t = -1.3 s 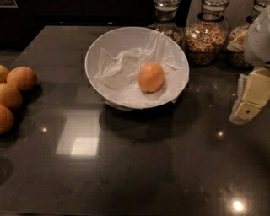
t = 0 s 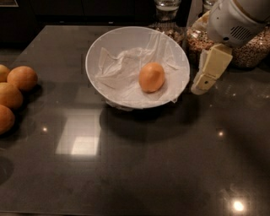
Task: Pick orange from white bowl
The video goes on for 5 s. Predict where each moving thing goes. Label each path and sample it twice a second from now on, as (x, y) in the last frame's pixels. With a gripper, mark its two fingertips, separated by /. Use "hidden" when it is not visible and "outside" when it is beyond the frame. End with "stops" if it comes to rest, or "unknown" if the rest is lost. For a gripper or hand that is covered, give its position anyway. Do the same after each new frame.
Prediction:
robot gripper: (195, 90)/(192, 28) (180, 86)/(178, 24) (174, 86)/(175, 26) (161, 88)/(164, 34) (155, 90)/(159, 40) (153, 90)/(157, 44) (151, 90)/(154, 47) (149, 90)/(152, 53) (147, 91)/(151, 57) (145, 91)/(149, 60) (144, 91)/(149, 62)

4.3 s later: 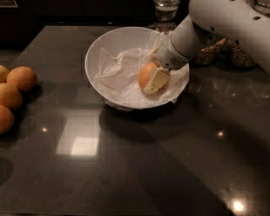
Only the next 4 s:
orange: (151, 78) (151, 78) (150, 78) (150, 78) (149, 76) (148, 73) (150, 70) (152, 67) (154, 62)
robot gripper: (145, 92)/(150, 60) (144, 91)/(149, 62) (143, 91)/(148, 63) (143, 91)/(148, 64) (143, 89)/(147, 62) (142, 86)/(145, 59) (145, 84)/(145, 56) (149, 82)/(146, 52) (149, 78)/(147, 46)

